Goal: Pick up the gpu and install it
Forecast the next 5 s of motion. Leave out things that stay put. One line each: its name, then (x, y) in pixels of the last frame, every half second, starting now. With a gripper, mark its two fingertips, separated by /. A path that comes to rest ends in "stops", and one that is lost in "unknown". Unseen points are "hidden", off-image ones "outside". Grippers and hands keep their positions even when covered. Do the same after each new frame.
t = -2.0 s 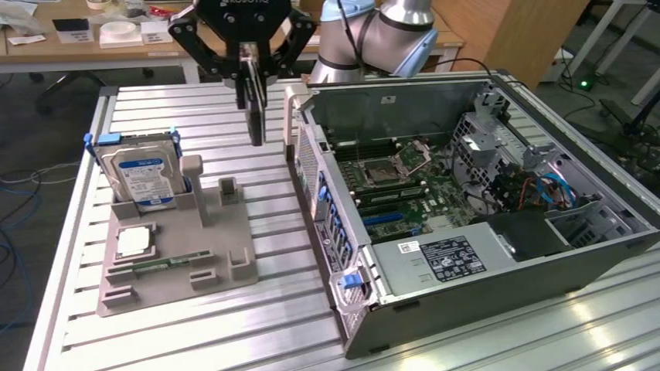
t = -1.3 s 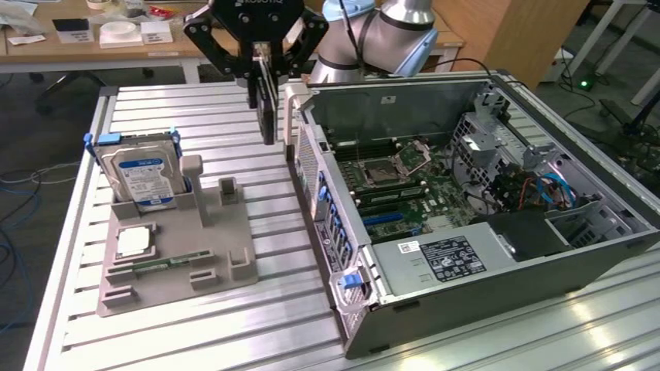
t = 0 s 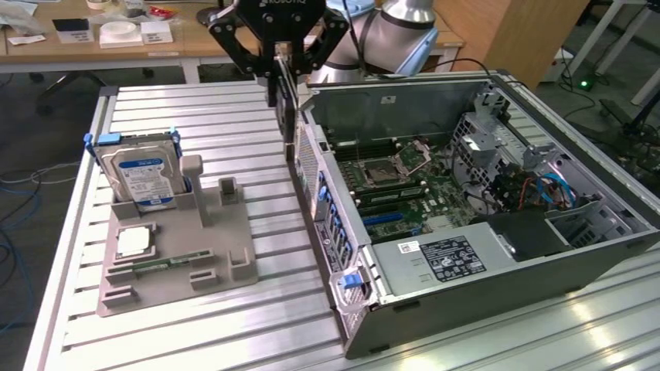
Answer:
graphics card: (287, 96) (296, 96) (304, 95) (313, 95) (323, 94) (333, 94) (342, 93) (350, 92) (359, 91) (368, 91) (377, 91)
gripper: (289, 101)/(273, 102) (298, 100)/(282, 101) (306, 100)/(290, 101) (314, 99)/(298, 100) (322, 99)/(307, 100) (331, 98)/(316, 99) (340, 97)/(325, 98) (348, 97)/(333, 98) (356, 96)/(342, 97) (364, 96)/(350, 97) (372, 95)/(358, 96)

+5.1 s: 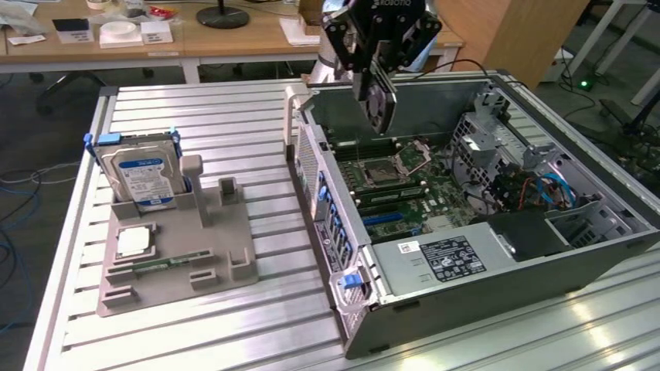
graphics card: (378, 91) (388, 90) (398, 89) (409, 89) (420, 88) (428, 88) (434, 88) (440, 87) (448, 87) (455, 86) (459, 86)
gripper: (374, 95)/(360, 96) (383, 94)/(369, 96) (392, 94)/(379, 95) (403, 93)/(390, 94) (412, 93)/(399, 94) (423, 92)/(411, 93) (428, 92)/(416, 93) (433, 92)/(420, 93) (442, 92)/(429, 93) (452, 91)/(440, 92) (456, 91)/(444, 92)

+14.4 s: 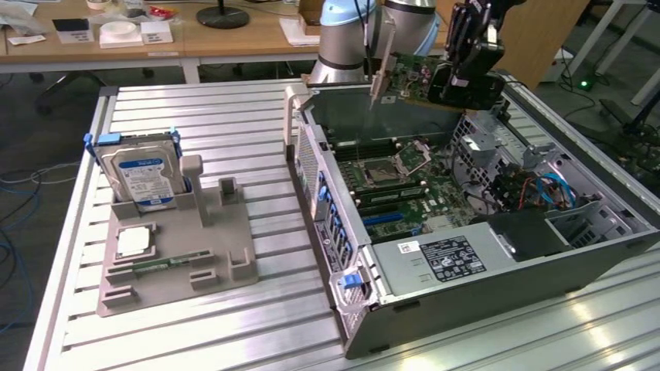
graphics card: (442, 82) (442, 83) (441, 84) (441, 85) (440, 86) (439, 88) (438, 93) (435, 99) (433, 106) (432, 111) (430, 115)
gripper: (446, 91)/(449, 98) (446, 91)/(449, 98) (445, 91)/(449, 99) (444, 92)/(448, 100) (445, 94)/(450, 101) (444, 96)/(449, 103) (442, 101)/(447, 109) (440, 106)/(445, 114) (437, 111)/(443, 119) (435, 115)/(441, 123) (433, 120)/(439, 128)

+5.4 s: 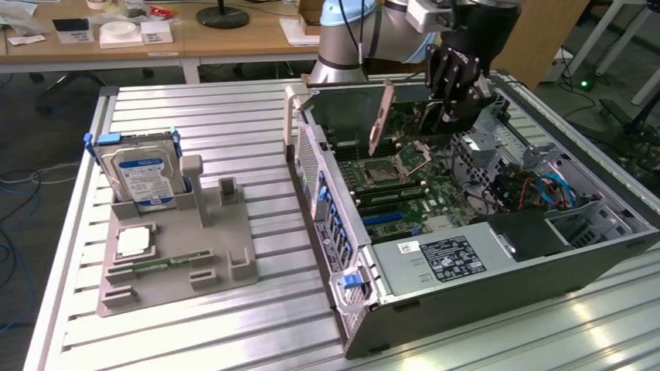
graphics card: (429, 117) (425, 121) (421, 125) (418, 130) (415, 134) (412, 138) (408, 142) (407, 147) (406, 151) (405, 156) (403, 161)
gripper: (432, 122)/(438, 130) (429, 124)/(434, 133) (424, 129)/(430, 137) (421, 134)/(427, 142) (418, 139)/(423, 147) (416, 144)/(421, 152) (413, 147)/(418, 156) (414, 152)/(419, 160) (411, 155)/(416, 164) (412, 159)/(417, 168) (413, 164)/(418, 172)

